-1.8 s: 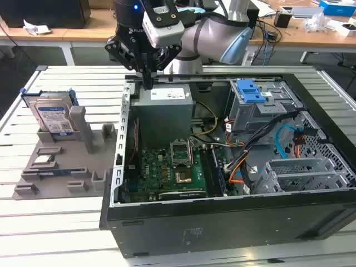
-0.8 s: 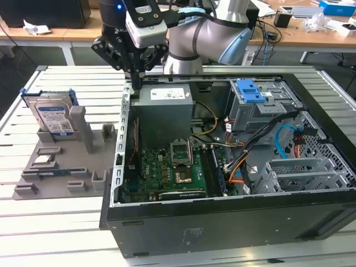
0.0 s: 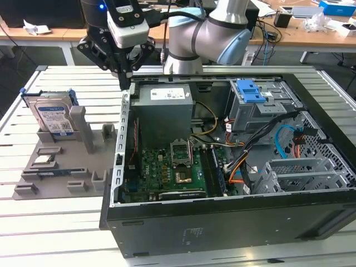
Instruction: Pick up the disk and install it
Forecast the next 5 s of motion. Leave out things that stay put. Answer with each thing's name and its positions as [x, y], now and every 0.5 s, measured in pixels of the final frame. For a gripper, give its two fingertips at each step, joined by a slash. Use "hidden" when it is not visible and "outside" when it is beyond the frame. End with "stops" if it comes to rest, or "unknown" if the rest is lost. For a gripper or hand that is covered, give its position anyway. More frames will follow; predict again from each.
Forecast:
gripper: [124, 87]/[124, 87] [116, 87]/[116, 87] [109, 87]/[109, 87] [97, 87]/[97, 87] [85, 87]/[84, 87] [77, 87]/[77, 87] [67, 87]/[67, 87] [59, 87]/[58, 87] [45, 88]/[45, 88] [33, 88]/[32, 88] [22, 90]/[22, 90]

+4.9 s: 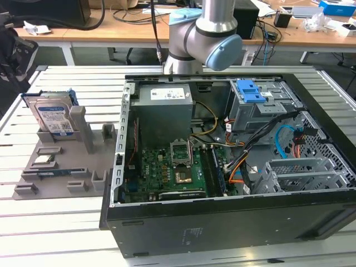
gripper: [23, 90]/[22, 90] [22, 92]/[22, 92] [23, 95]/[22, 95] stops

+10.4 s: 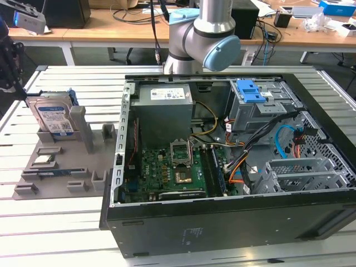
gripper: [20, 98]/[20, 98] [20, 98]/[20, 98] [22, 96]/[18, 101] [24, 92]/[15, 104] [25, 90]/[16, 102] [28, 87]/[19, 98] [30, 84]/[21, 94] [34, 79]/[26, 89] [35, 79]/[27, 89] [36, 82]/[28, 92] [36, 86]/[29, 97]

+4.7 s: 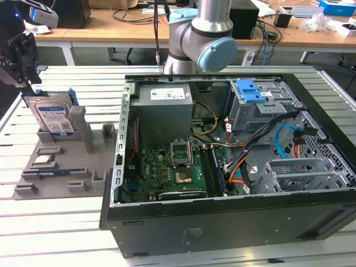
gripper: [36, 83]/[29, 93] [37, 88]/[30, 98] [40, 91]/[33, 102] [42, 95]/[36, 106] [44, 97]/[39, 107] [45, 99]/[39, 109] [46, 100]/[40, 110] stops

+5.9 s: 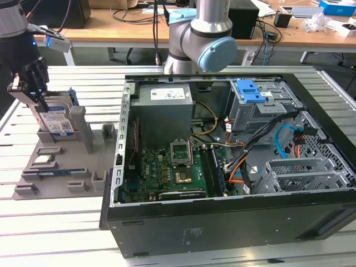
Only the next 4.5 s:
hard disk in blue caddy: [55, 115] [54, 113] [53, 111] [52, 107] [50, 100] [47, 92] [45, 84] [42, 76] [38, 66] [36, 60]
gripper: [46, 104]/[42, 111] [46, 104]/[42, 111] [45, 101]/[41, 108] [43, 96]/[39, 103] [40, 89]/[35, 96] [36, 80]/[31, 87] [32, 72]/[27, 78] [28, 62]/[23, 68] [24, 51]/[18, 57] [18, 37]/[12, 43]

